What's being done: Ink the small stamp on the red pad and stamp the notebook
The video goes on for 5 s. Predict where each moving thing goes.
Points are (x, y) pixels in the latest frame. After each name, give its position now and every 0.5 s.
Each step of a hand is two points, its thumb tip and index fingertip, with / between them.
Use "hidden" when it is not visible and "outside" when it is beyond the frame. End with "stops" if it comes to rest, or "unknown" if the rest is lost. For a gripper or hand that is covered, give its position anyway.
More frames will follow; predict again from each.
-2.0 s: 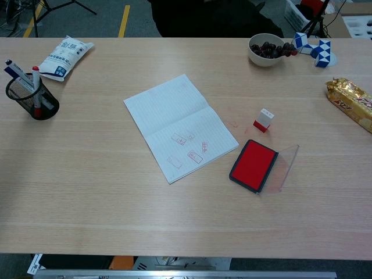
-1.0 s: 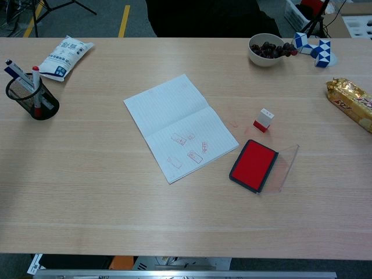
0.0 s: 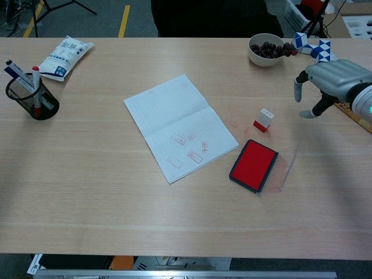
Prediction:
small white and red stamp: (263, 120) (263, 120) (263, 120) (261, 121) (260, 121) (259, 121) (259, 121) (259, 121) (258, 124) (257, 141) (258, 148)
five-fingered robot hand: (301, 114)/(298, 101) (289, 122)/(285, 108) (276, 123)/(272, 110) (265, 124)/(261, 110) (264, 123)/(261, 109) (260, 124)/(258, 112) (261, 124)/(258, 112) (261, 123)/(259, 112) (260, 125)/(257, 116) (260, 143)/(255, 134) (261, 150)/(257, 142)

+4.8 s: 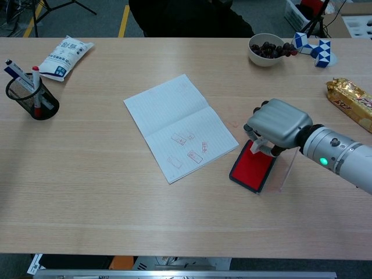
small white and red stamp: (257, 146) (258, 150) (258, 150) (256, 129) (239, 128) (222, 133) (221, 135) (221, 135) (220, 135) (221, 117) (215, 121)
five-fingered robot hand: (261, 148)/(256, 141) (261, 152)/(257, 145) (262, 152)/(257, 145) (259, 131)/(255, 122) (241, 130)/(237, 122) (224, 134)/(220, 126) (222, 135)/(219, 128) (222, 136)/(219, 129) (221, 137)/(219, 129) (223, 120)/(220, 111) (216, 123)/(213, 115)

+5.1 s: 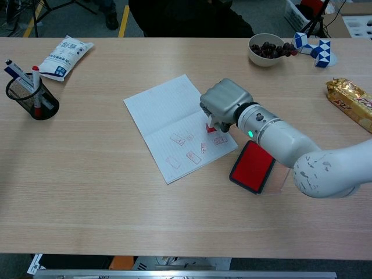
small white and red stamp: (213, 123) (212, 126) (211, 126) (211, 126) (215, 119) (239, 111) (258, 113) stops
five-fingered robot hand: (214, 124)/(212, 117) (213, 128)/(210, 121) (213, 128)/(209, 121) (213, 128)/(210, 120) (217, 122)/(214, 113) (241, 115)/(237, 105) (259, 117)/(255, 107) (261, 118)/(257, 108) (261, 118)/(256, 109) (261, 117)/(255, 107) (275, 102)/(267, 90)

